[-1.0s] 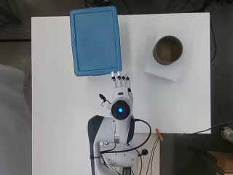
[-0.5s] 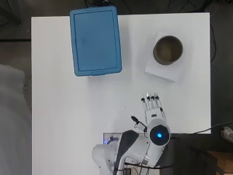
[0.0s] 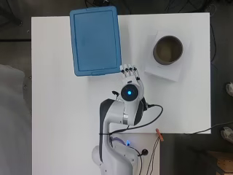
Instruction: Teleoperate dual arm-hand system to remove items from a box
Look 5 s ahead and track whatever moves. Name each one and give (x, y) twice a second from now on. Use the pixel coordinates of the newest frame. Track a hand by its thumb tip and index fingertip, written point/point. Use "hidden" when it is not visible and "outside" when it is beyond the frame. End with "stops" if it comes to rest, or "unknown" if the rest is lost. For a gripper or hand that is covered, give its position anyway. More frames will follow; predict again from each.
blue plastic lid: (96, 41) (96, 41) (96, 40) (94, 31) (86, 14) (76, 40) (65, 64) (49, 83) (33, 103) stops
red and white snack packet: hidden hidden hidden hidden hidden hidden (99, 56) (99, 56) (99, 56) (114, 59) (128, 62)
white five-fingered robot hand: (112, 92)/(121, 66) (100, 82)/(107, 61) (90, 72)/(95, 56) (87, 58)/(88, 47) (82, 26)/(78, 18) (73, 51)/(67, 46) (69, 70)/(61, 66) (80, 63)/(77, 55) (92, 55)/(93, 44) (108, 59)/(110, 49) (125, 63)/(127, 53)

